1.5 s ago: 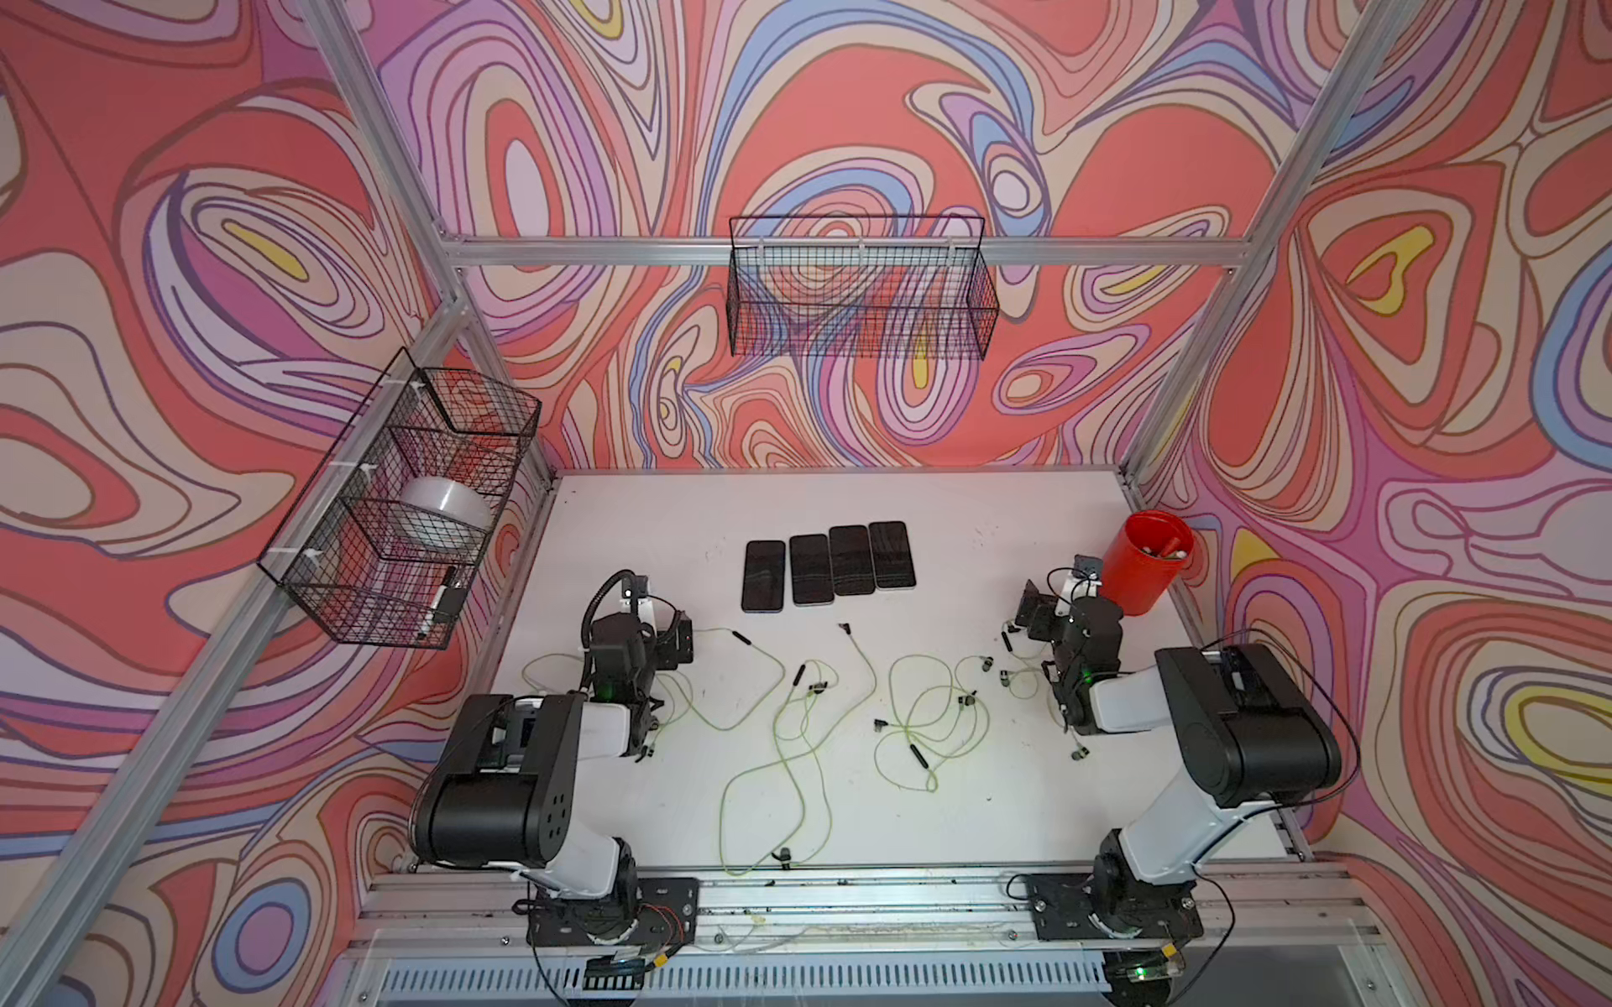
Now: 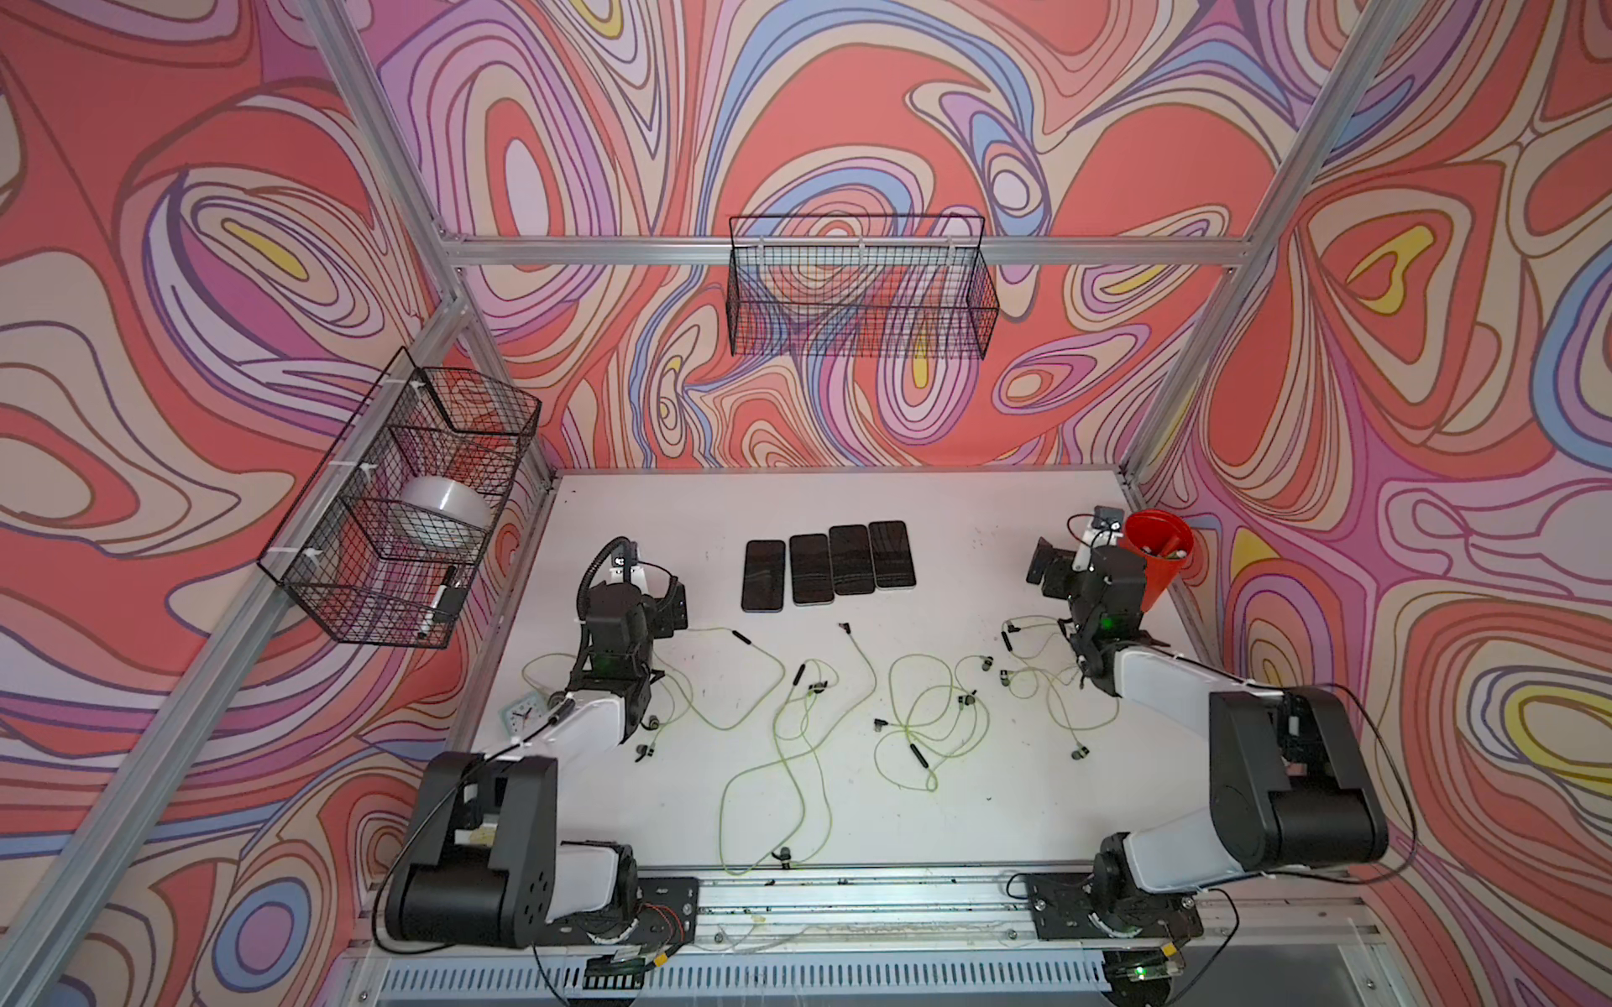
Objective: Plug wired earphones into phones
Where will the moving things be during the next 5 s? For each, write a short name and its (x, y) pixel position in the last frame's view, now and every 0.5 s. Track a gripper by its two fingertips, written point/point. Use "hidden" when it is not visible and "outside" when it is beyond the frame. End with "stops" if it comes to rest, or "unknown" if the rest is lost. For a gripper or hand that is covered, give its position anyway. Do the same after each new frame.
green wired earphones: (1053, 682) (1053, 682) (1053, 682) (1053, 682) (1053, 682) (1055, 682) (1042, 684) (995, 690) (982, 692) stops
robot's left gripper: (608, 584)/(671, 580) (630, 577)/(684, 564) (688, 605)/(731, 591) (685, 610)/(729, 596) (687, 611)/(730, 598) (696, 612)/(737, 597) (758, 606)/(787, 592) (875, 626)/(891, 619) stops
robot's right gripper: (1041, 542)/(1102, 552) (1059, 548)/(1103, 554) (1017, 624)/(1042, 611) (1017, 642)/(1036, 625) (1022, 635)/(1029, 629) (1027, 639)/(1028, 639) (1002, 613)/(1003, 613) (917, 616)/(918, 616) (895, 614)/(896, 614) (889, 623)/(889, 623) (887, 635)/(888, 635)

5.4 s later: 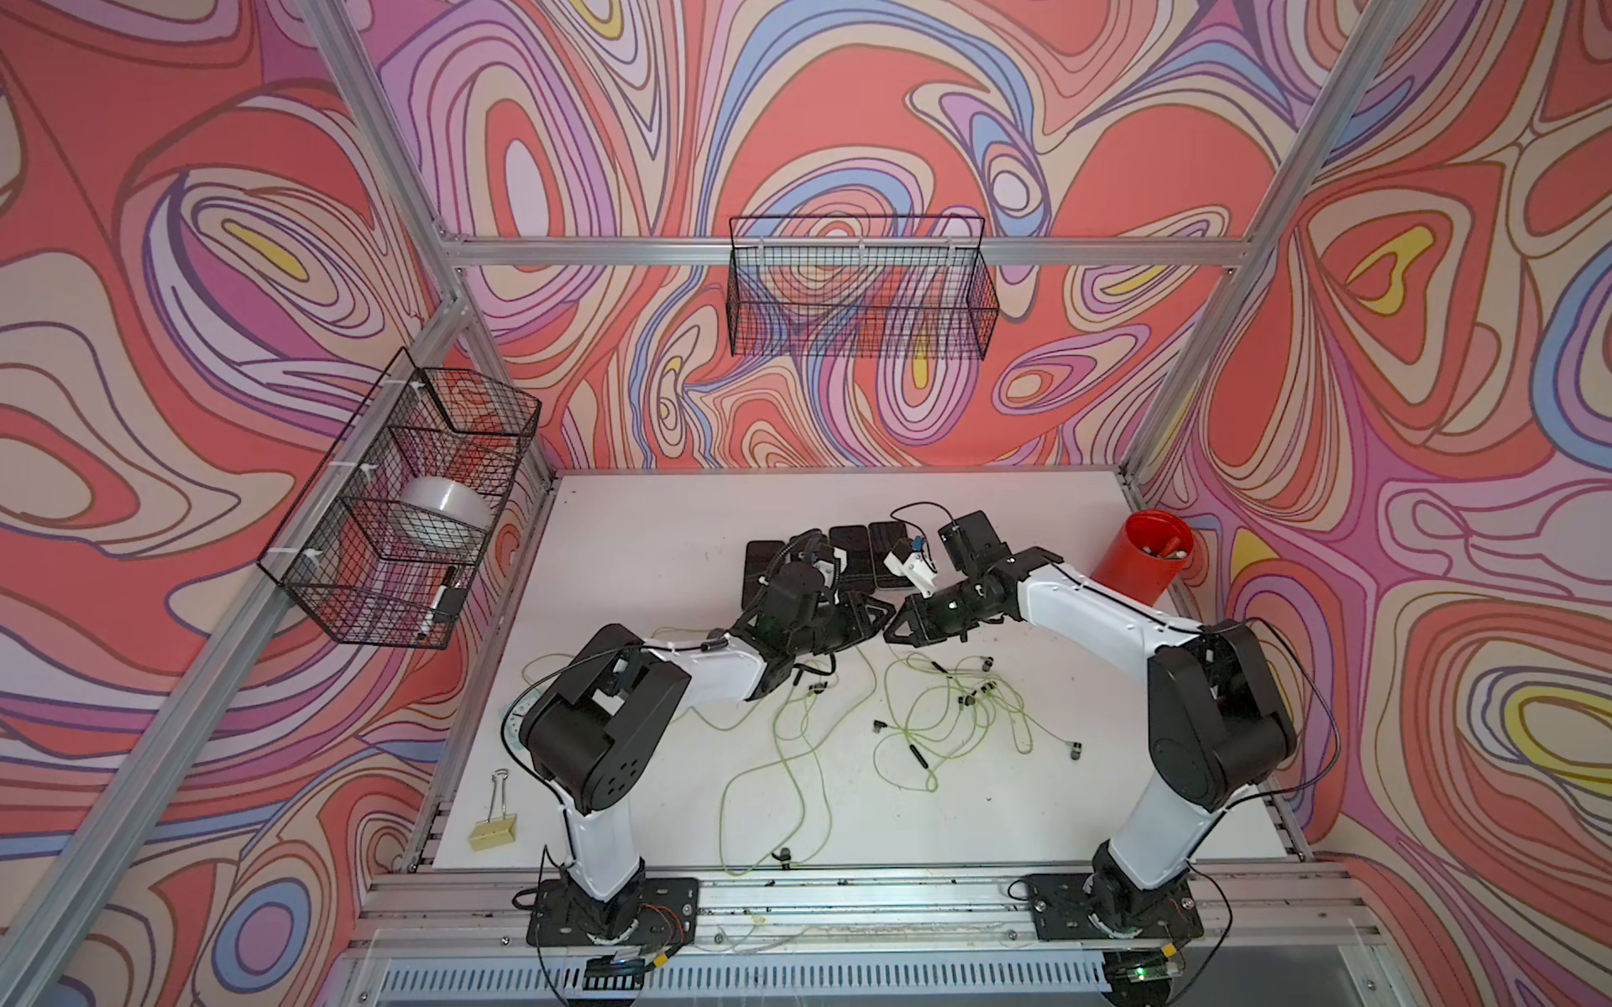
robot's left gripper: (886, 615)/(895, 611) (884, 621)/(892, 617) (888, 619)/(890, 618) (884, 611)/(885, 610) (856, 612)/(858, 611) (852, 617)/(853, 616) (854, 592)/(855, 591) (850, 606)/(851, 604) stops
robot's right gripper: (886, 638)/(886, 638) (887, 634)/(887, 634) (891, 634)/(898, 633) (907, 620)/(921, 618) (902, 578)/(949, 580) (878, 589)/(917, 589) (901, 598)/(921, 596) (882, 573)/(922, 569) (875, 559)/(916, 556) (902, 568)/(942, 568) (916, 575)/(959, 570)

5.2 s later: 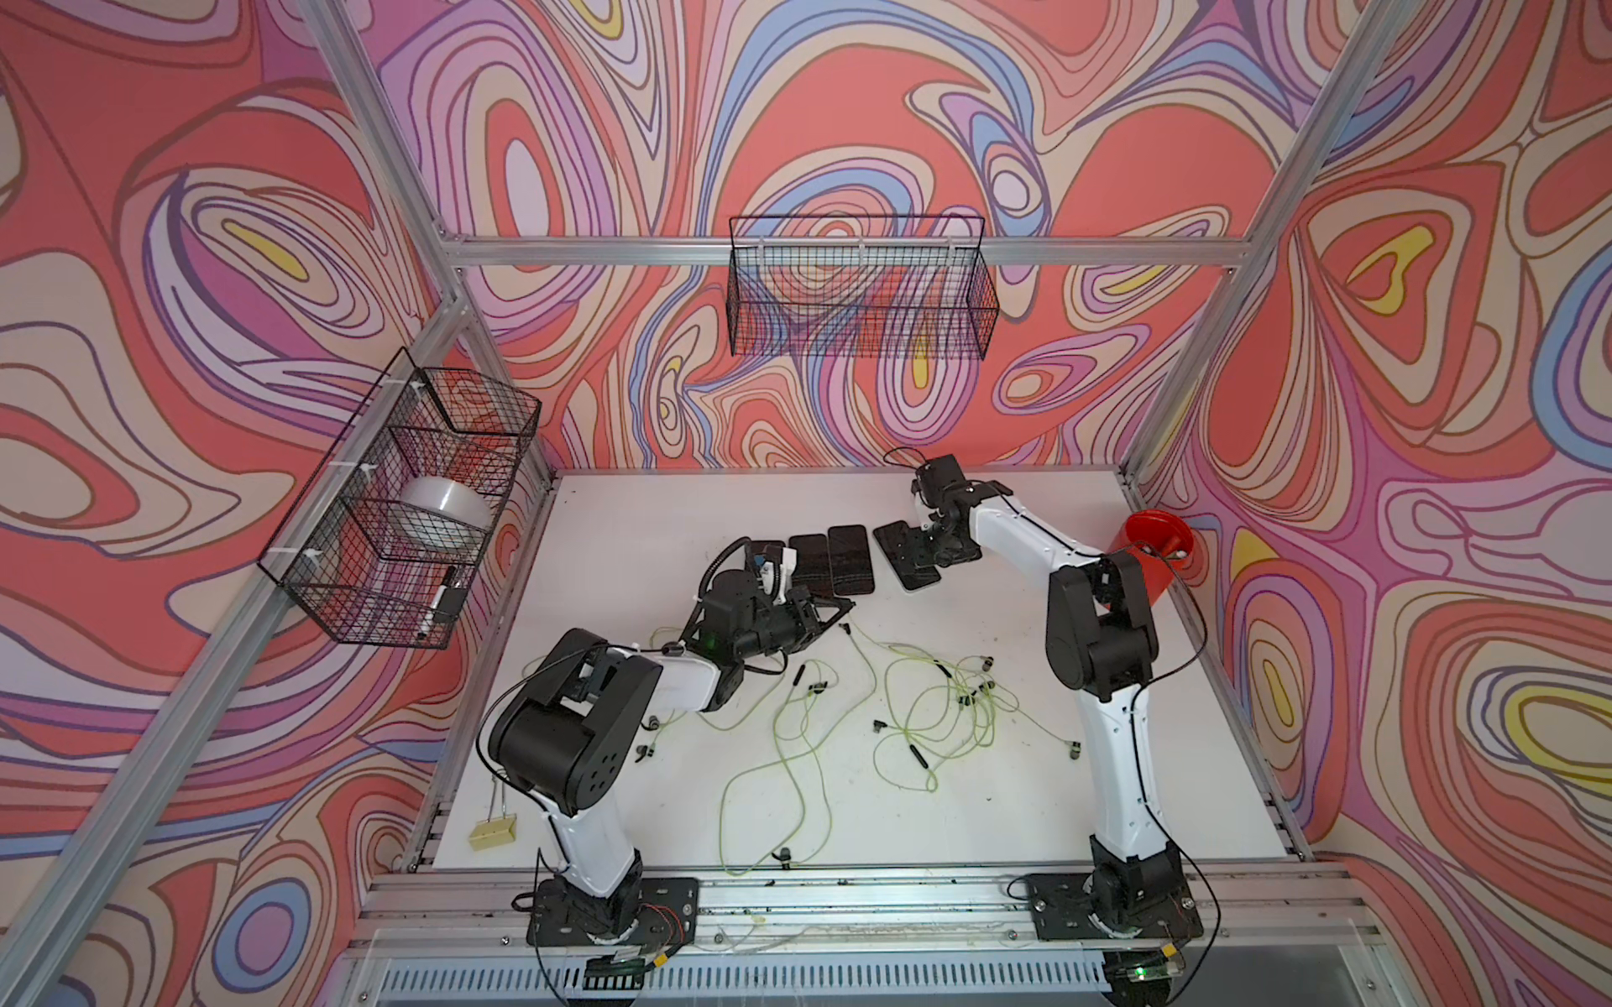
black smartphone: (907, 554) (919, 561) (950, 582) (964, 586) (967, 582) (944, 532) (915, 513) (908, 504) stops
robot's left gripper: (849, 607)/(850, 606) (849, 608)/(850, 606) (853, 612)/(854, 611) (864, 614)/(866, 613) (885, 609)/(886, 610) (885, 586)/(887, 586) (888, 549)/(890, 550) stops
robot's right gripper: (903, 565)/(949, 556) (890, 565)/(931, 555) (933, 588)/(971, 587) (944, 599)/(990, 605) (948, 592)/(986, 603) (929, 529)/(953, 559) (901, 499)/(914, 535) (896, 495)/(908, 533) stops

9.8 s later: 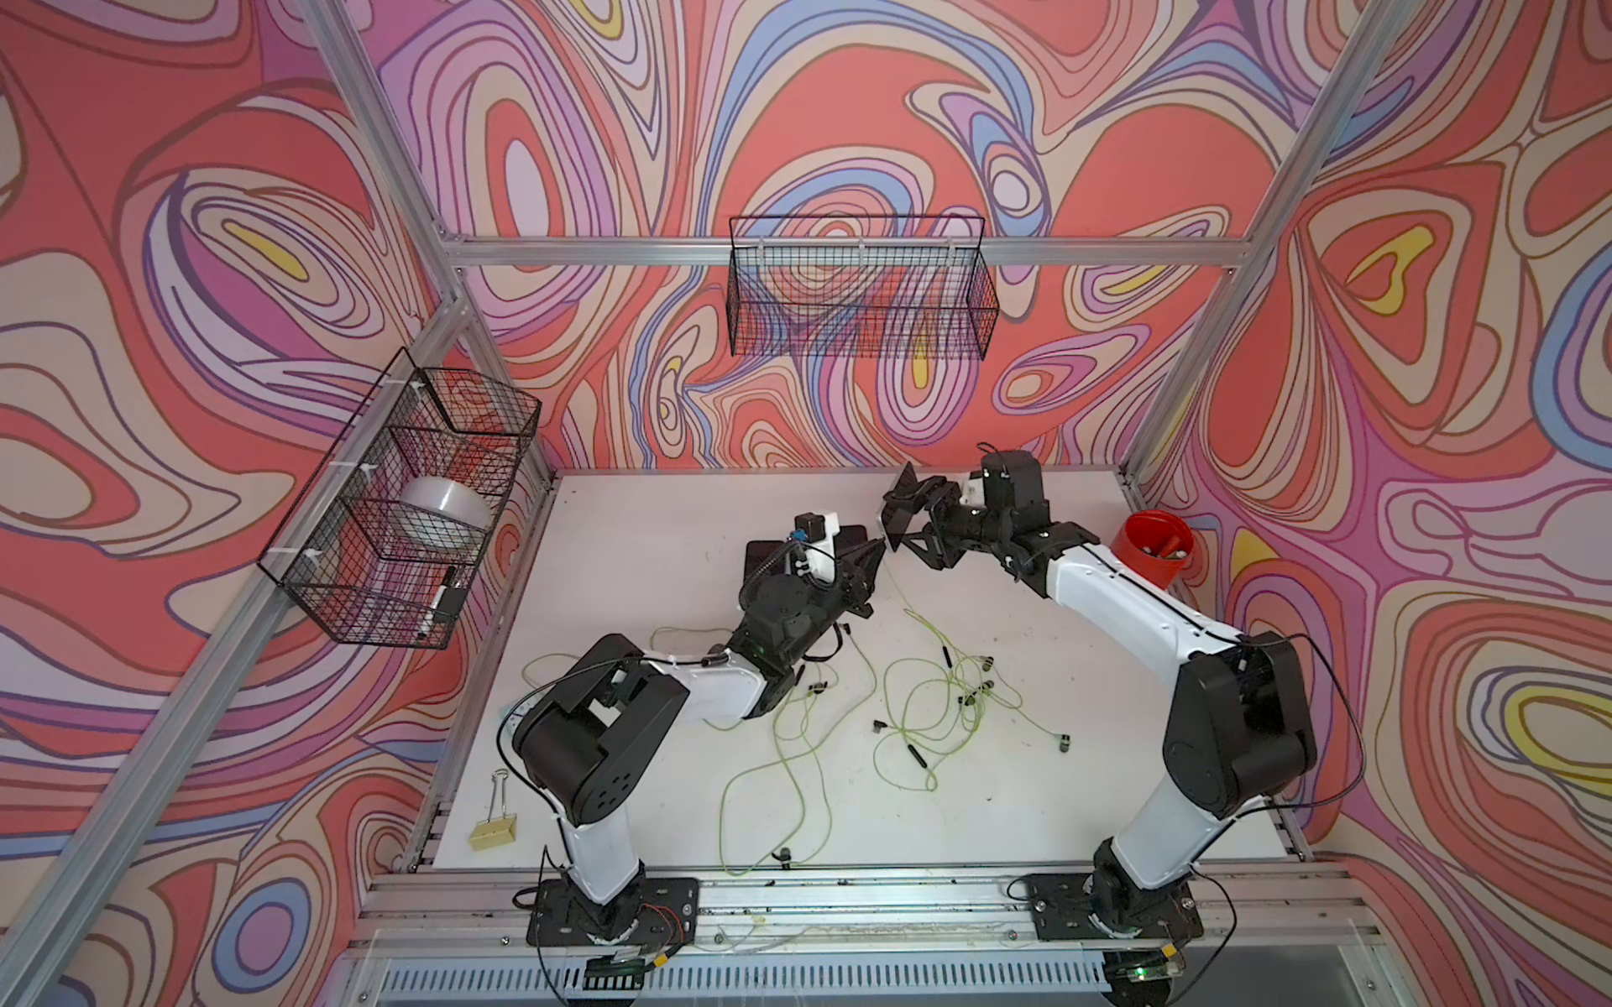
black smartphone: (902, 503) (904, 501) (907, 496) (912, 494) (917, 491) (900, 516) (884, 541) (874, 556) stops
robot's left gripper: (881, 544)/(883, 545) (882, 540)/(884, 541) (883, 538)/(886, 538) (883, 536)/(886, 536) (882, 532)/(884, 532) (870, 534)/(895, 540) (841, 550)/(879, 563) (807, 559)/(843, 563) (776, 587)/(806, 580) (756, 596)/(785, 590) (758, 602)/(787, 597)
robot's right gripper: (887, 498)/(899, 535) (888, 495)/(902, 532) (889, 493)/(905, 528) (889, 492)/(907, 526) (889, 490)/(908, 525) (859, 527)/(883, 558) (927, 525)/(948, 541) (963, 556)/(963, 556) (905, 572)/(941, 548) (890, 581)/(909, 544) (884, 576)/(896, 547)

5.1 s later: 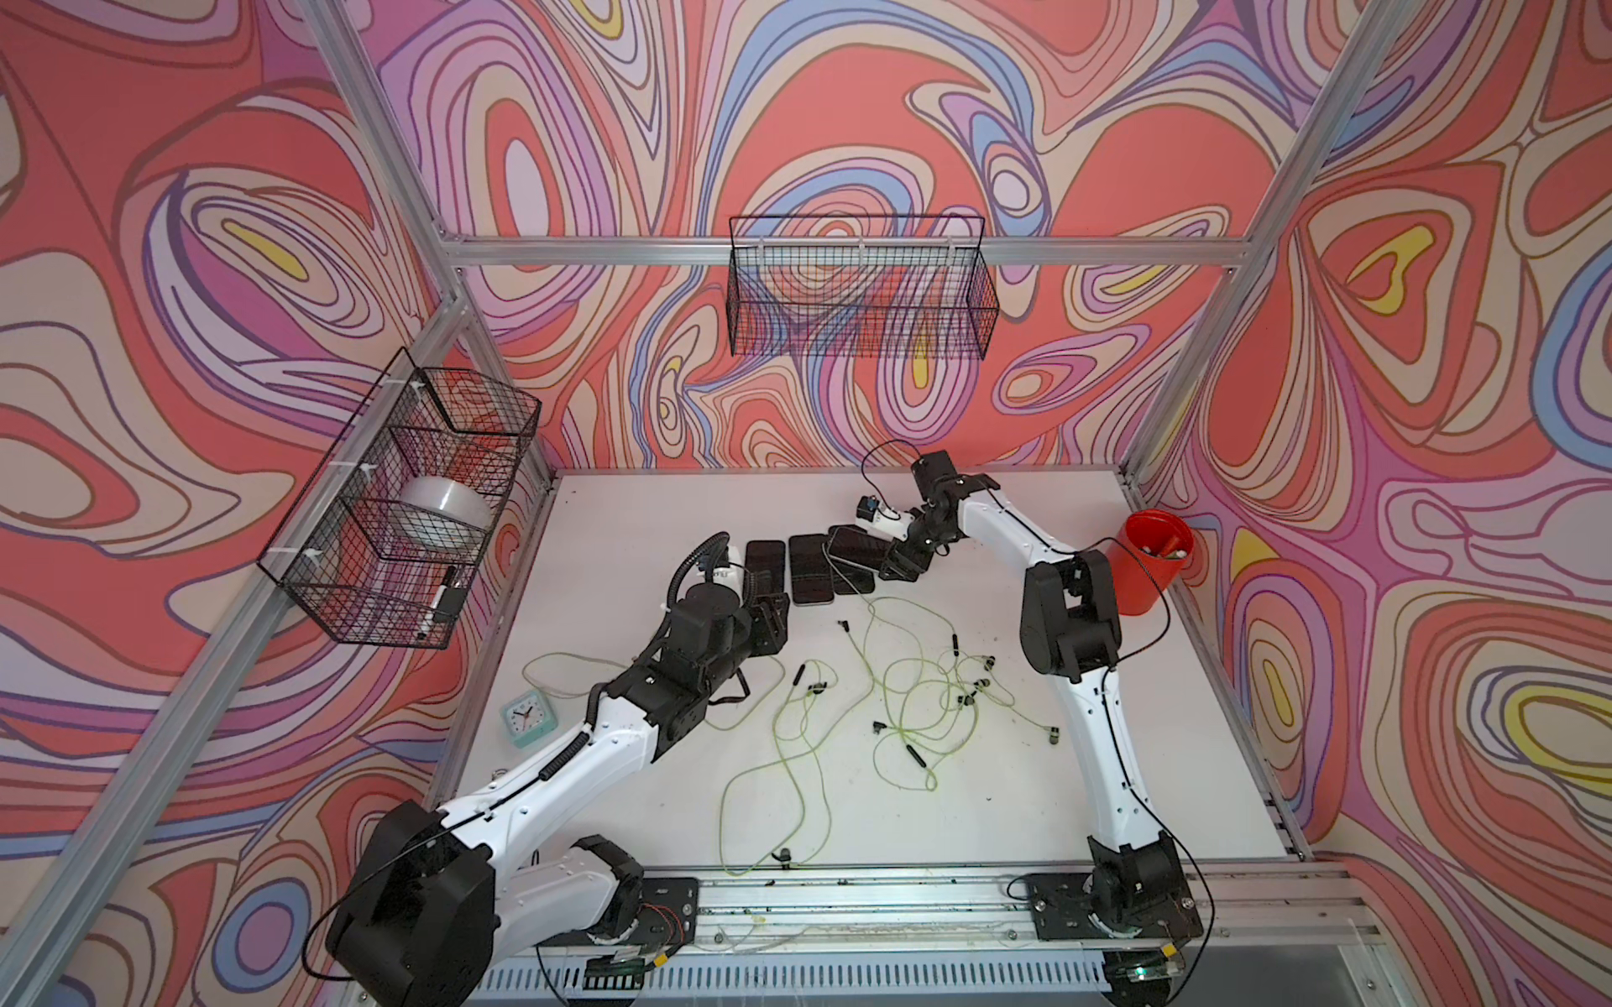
black smartphone: (871, 551) (934, 574) (987, 579) (986, 578) (993, 567) (1002, 546) (993, 533) (991, 534) (1016, 544) stops
green wired earphones: (944, 667) (950, 667) (957, 665) (957, 665) (958, 665) (964, 664) (970, 662) (975, 662) (995, 662) stops
robot's right gripper: (884, 577)/(896, 548) (945, 599)/(965, 574) (991, 596)/(1030, 571) (1013, 607)/(1018, 608) (996, 611)/(998, 611) (1023, 551)/(1027, 552) (960, 522)/(965, 523) (963, 537)/(966, 537) (993, 572)/(1003, 573) (851, 627)/(864, 624) (851, 646)/(863, 645)

